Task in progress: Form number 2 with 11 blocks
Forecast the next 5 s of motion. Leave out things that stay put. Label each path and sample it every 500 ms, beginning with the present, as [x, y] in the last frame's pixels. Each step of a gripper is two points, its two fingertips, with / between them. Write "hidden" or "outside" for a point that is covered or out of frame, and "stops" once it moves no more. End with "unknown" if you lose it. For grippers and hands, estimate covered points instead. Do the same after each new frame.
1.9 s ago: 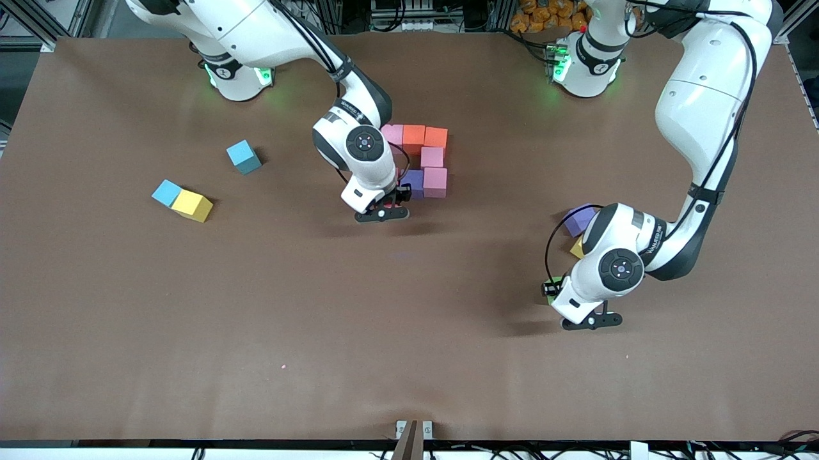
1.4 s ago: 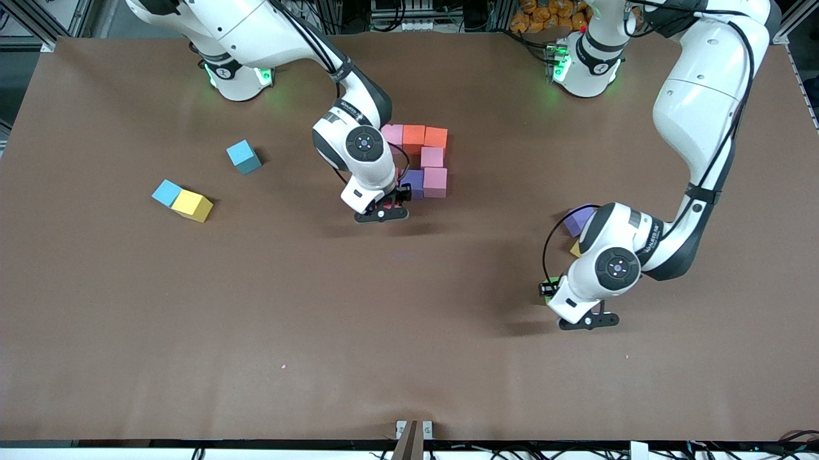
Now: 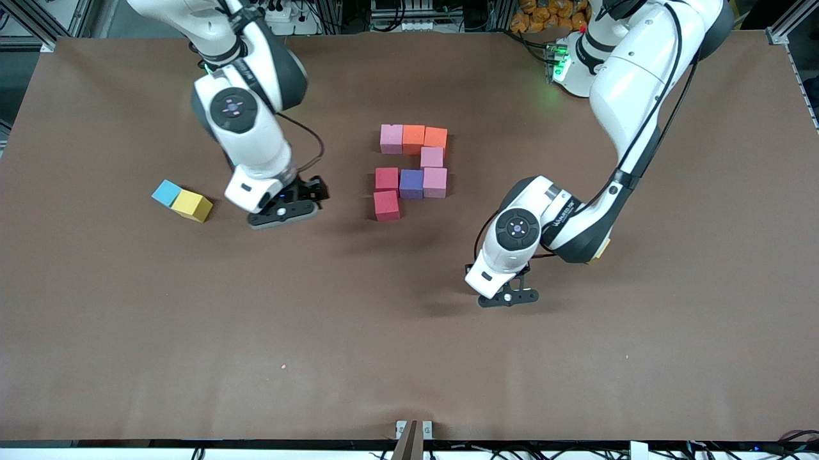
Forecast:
robot's left gripper: [480, 279]/[503, 277] [449, 271]/[472, 270] [434, 266]/[455, 265] [408, 256]/[429, 256] [399, 253]/[420, 252] [398, 245]/[418, 244] [389, 234]/[409, 234] [384, 234]/[404, 234] [385, 232]/[404, 232] stops
robot's right gripper: [278, 216]/[316, 207] [229, 224]/[265, 209] [196, 224]/[230, 207] [179, 228]/[208, 205] [182, 226]/[203, 198] [177, 222]/[195, 194] stops

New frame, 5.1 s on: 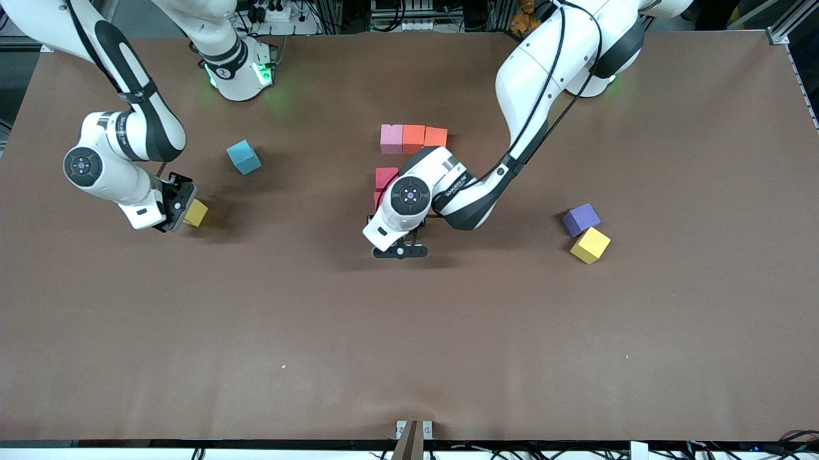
yellow block: [191, 211] [191, 211] [191, 211] [191, 211] [201, 217] [255, 225] [328, 224] [389, 227] [424, 227] stops
robot's left gripper: [382, 228]/[402, 227] [365, 225]/[400, 224] [412, 232]/[450, 226] [517, 255]/[556, 240] [575, 271]/[610, 251] [617, 259]/[646, 237] [609, 260]/[630, 233] [587, 258]/[606, 231] [584, 260]/[603, 233] [588, 260]/[607, 234] [586, 260]/[601, 239]
robot's right gripper: [175, 223]/[190, 194] [180, 224]/[195, 196] [178, 222]/[192, 194] [181, 222]/[193, 196] [189, 227]/[196, 209] [245, 242]/[252, 222] [319, 234]/[323, 214] [387, 238]/[387, 218] [423, 238]/[422, 219] stops

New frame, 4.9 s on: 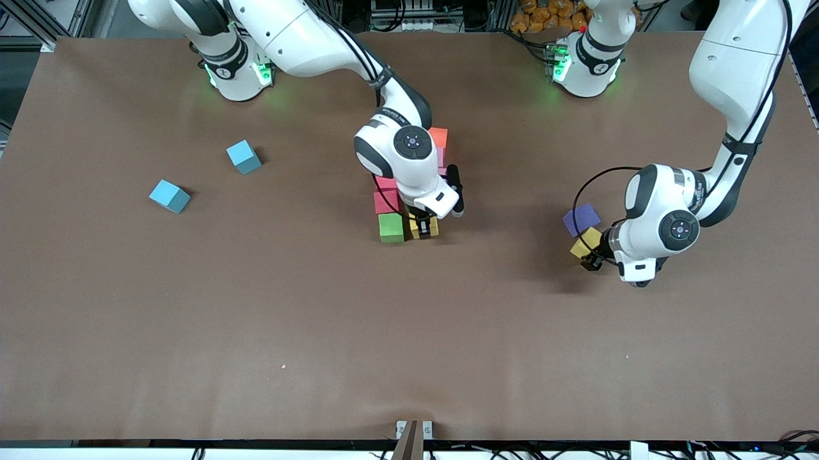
yellow block: [590, 245] [589, 248] [587, 250] [581, 250] [565, 250] [546, 249] [537, 249] [527, 248] [515, 246] [503, 244] [490, 240]
robot's left gripper: [586, 260]/[602, 238] [587, 259]/[599, 243] [586, 263]/[597, 246] [581, 263]/[592, 246] [563, 262]/[574, 245] [542, 263]/[551, 245] [536, 263]/[545, 244] [531, 263]/[539, 243] [518, 260]/[525, 240] [509, 256]/[515, 237] [490, 252]/[494, 232]
robot's right gripper: [424, 234]/[422, 216] [420, 236]/[418, 218] [419, 238]/[417, 220] [418, 238]/[416, 220] [417, 238]/[416, 220] [416, 238]/[415, 220] [416, 240]/[415, 218] [417, 243]/[415, 213] [419, 240]/[417, 210] [413, 235]/[412, 205] [364, 242]/[370, 208]

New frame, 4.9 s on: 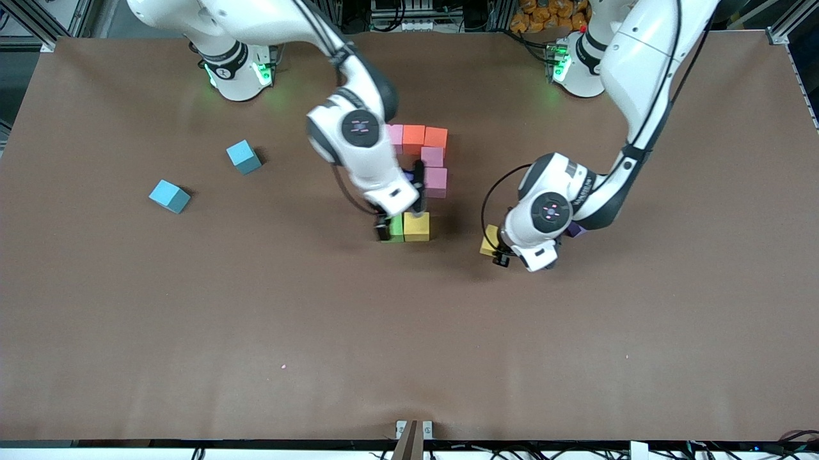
yellow block: [494, 241] [478, 236] [464, 232] [455, 229] [448, 230] [443, 230] [437, 229] [435, 229] [435, 229] [435, 235] [435, 236]
robot's left gripper: [496, 254]/[500, 234] [480, 251]/[481, 230] [466, 244]/[466, 224] [457, 239]/[457, 219] [453, 241]/[452, 221] [448, 241]/[447, 221] [440, 240]/[440, 220] [439, 239]/[439, 219] [438, 243]/[438, 218] [440, 252]/[438, 219] [453, 257]/[453, 222]
robot's right gripper: [387, 237]/[390, 204] [272, 251]/[296, 215] [162, 242]/[203, 213] [109, 204]/[160, 190] [73, 191]/[126, 185] [26, 184]/[82, 183] [30, 188]/[85, 186] [34, 185]/[88, 183] [40, 170]/[92, 168] [33, 169]/[86, 167] [22, 167]/[75, 167]

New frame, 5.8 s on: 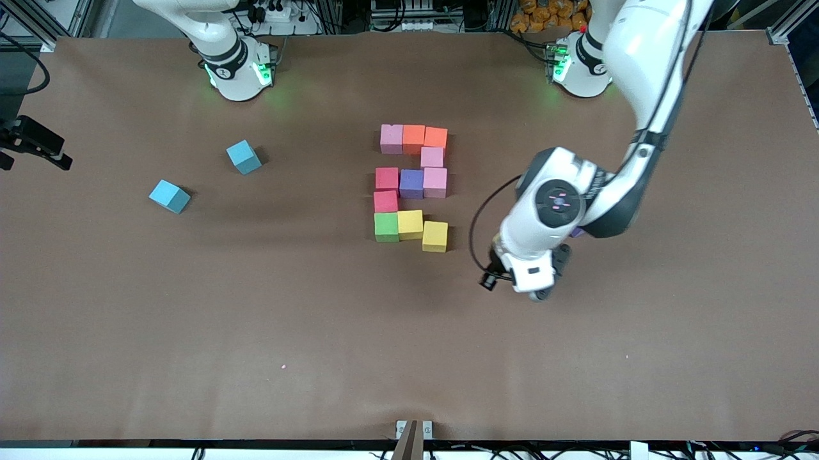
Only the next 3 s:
robot's left gripper: [483, 281]/[492, 266] [571, 264]/[595, 245] [623, 225]/[666, 206] [680, 205]/[732, 196] [696, 196]/[748, 186] [703, 193]/[756, 183] [689, 183]/[743, 174]
robot's right gripper: [16, 166]/[70, 166] [7, 163]/[61, 165] [1, 161]/[54, 163] outside/[48, 159] stops

